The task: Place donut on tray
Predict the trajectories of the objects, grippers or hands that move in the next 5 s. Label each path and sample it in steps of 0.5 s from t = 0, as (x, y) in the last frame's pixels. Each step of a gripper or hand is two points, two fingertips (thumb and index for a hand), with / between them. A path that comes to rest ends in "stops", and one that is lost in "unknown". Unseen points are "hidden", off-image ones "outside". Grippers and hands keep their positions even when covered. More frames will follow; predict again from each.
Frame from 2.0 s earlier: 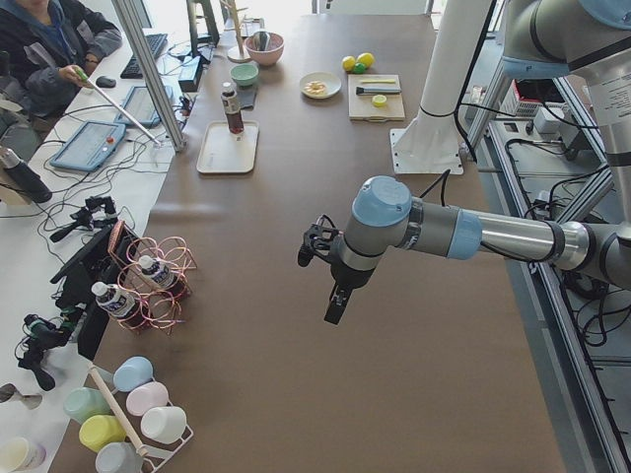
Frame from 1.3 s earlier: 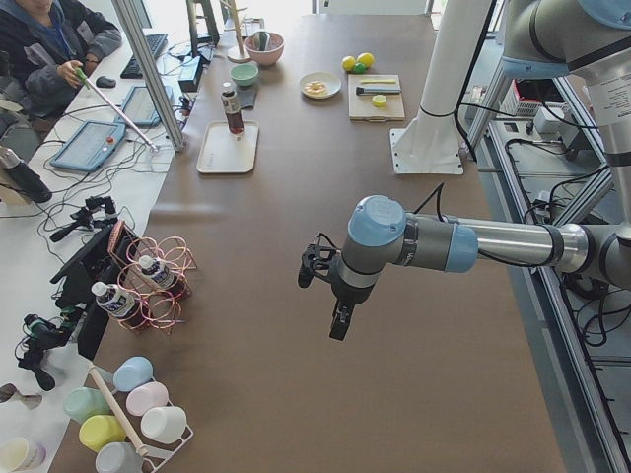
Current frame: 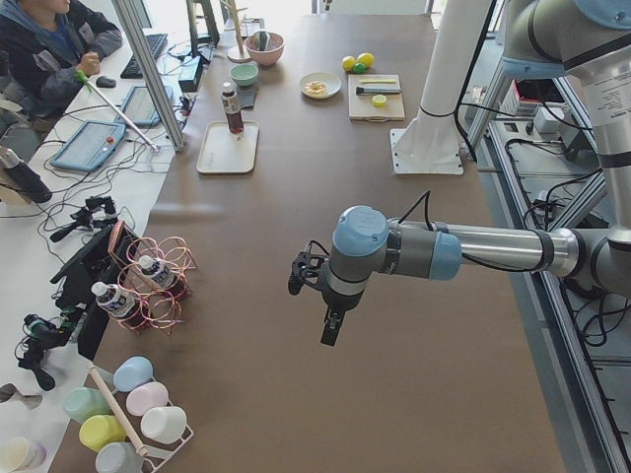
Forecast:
round cream plate: (320, 86) (320, 86) (320, 86) (320, 86) (320, 86) (320, 86) (320, 86) (316, 87) (311, 89) (308, 91) hidden
hand on the right: (82, 63)/(77, 69) (78, 60)/(71, 64) (74, 58)/(66, 60) (71, 55)/(60, 55) (71, 50)/(58, 50) (72, 52)/(60, 52) (74, 54)/(62, 56) (74, 55)/(62, 58) stops
robot's left gripper: (327, 339)/(337, 305) (322, 324)/(333, 291) (323, 316)/(335, 283) (324, 311)/(335, 279) (324, 311)/(335, 278) (324, 310)/(335, 277) (323, 303)/(334, 271) (320, 301)/(332, 268) (311, 282)/(321, 250) (293, 200)/(297, 173) (313, 146)/(313, 124)
robot's right gripper: (327, 11)/(325, 3) (326, 16)/(323, 8) (316, 28)/(315, 20) (310, 50)/(310, 43) (310, 73)/(311, 66) (312, 76)/(313, 70) (314, 78)/(315, 73) (315, 75)/(315, 75) (309, 73)/(309, 73) (315, 85)/(315, 85) (321, 92)/(321, 92)

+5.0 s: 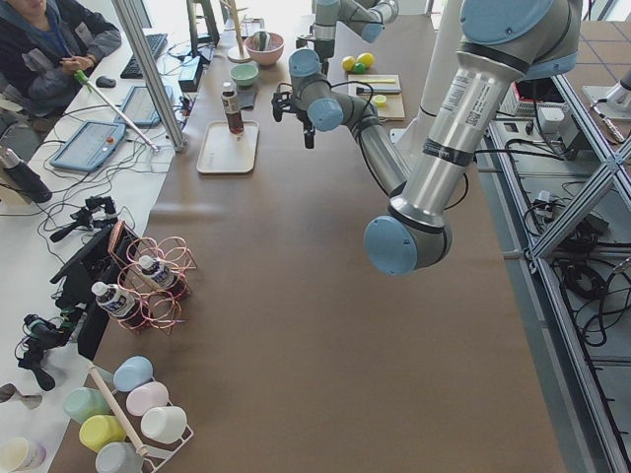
glazed donut: hidden hidden (312, 113) (314, 111) (314, 111) (310, 112) (285, 122) (261, 131) (243, 138) (226, 144) (221, 150)
round cream plate: hidden hidden (318, 112) (319, 110) (320, 110) (316, 111) (290, 121) (265, 130) (246, 136) (227, 142) (222, 148)
hand on the left: (82, 58)/(93, 63) (82, 59)/(93, 64) (82, 59)/(93, 64) (82, 59)/(93, 64) (82, 60)/(93, 65) (82, 60)/(93, 65) (82, 61)/(93, 65) (82, 61)/(93, 65) (79, 66)/(89, 72) (77, 70)/(85, 78) (76, 73)/(84, 81)
hand on the right: (74, 58)/(62, 62) (74, 59)/(63, 62) (74, 59)/(63, 62) (74, 59)/(63, 62) (74, 60)/(63, 63) (74, 60)/(63, 63) (74, 61)/(63, 64) (75, 61)/(63, 65) (76, 63)/(67, 68) (77, 64)/(71, 71) (78, 65)/(74, 72)
robot's left gripper: (311, 148)/(311, 126) (324, 136)/(323, 116) (327, 132)/(326, 117) (327, 130)/(326, 120) (327, 127)/(327, 122) (327, 124)/(327, 124) (313, 130)/(313, 129) (273, 145)/(273, 144) (241, 154)/(241, 154) (231, 159)/(231, 159) (233, 161)/(233, 160)
robot's right gripper: (320, 92)/(320, 92) (323, 92)/(323, 92) (324, 91)/(324, 90) (325, 89)/(326, 89) (326, 90)/(326, 90) (325, 89)/(326, 88) (314, 82)/(319, 76) (309, 78)/(315, 70) (308, 72)/(311, 63) stops

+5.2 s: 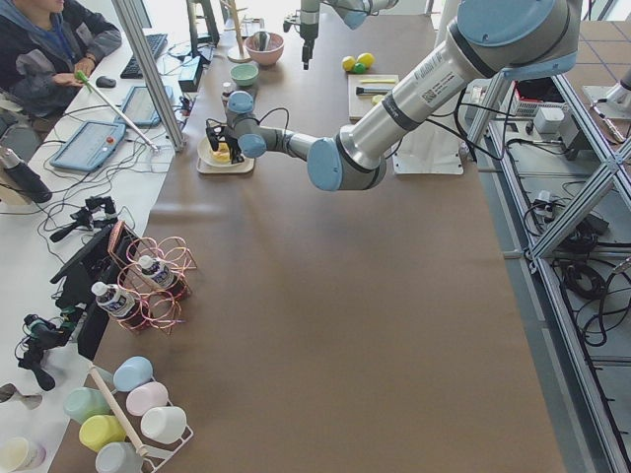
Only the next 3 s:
hand on the left: (76, 74)/(84, 82) (75, 76)/(83, 83) (74, 78)/(83, 84) (60, 59)/(67, 60) (36, 18)/(37, 12) (56, 43)/(58, 47) (76, 67)/(79, 83)
robot's left gripper: (233, 162)/(233, 162) (244, 163)/(239, 146) (261, 166)/(261, 145) (262, 218)/(276, 197) (281, 283)/(300, 258) (291, 308)/(310, 281) (291, 310)/(309, 282)
robot's right gripper: (306, 70)/(309, 59) (301, 65)/(305, 54) (296, 47)/(297, 37) (300, 24)/(300, 14) (315, 8)/outside outside outside

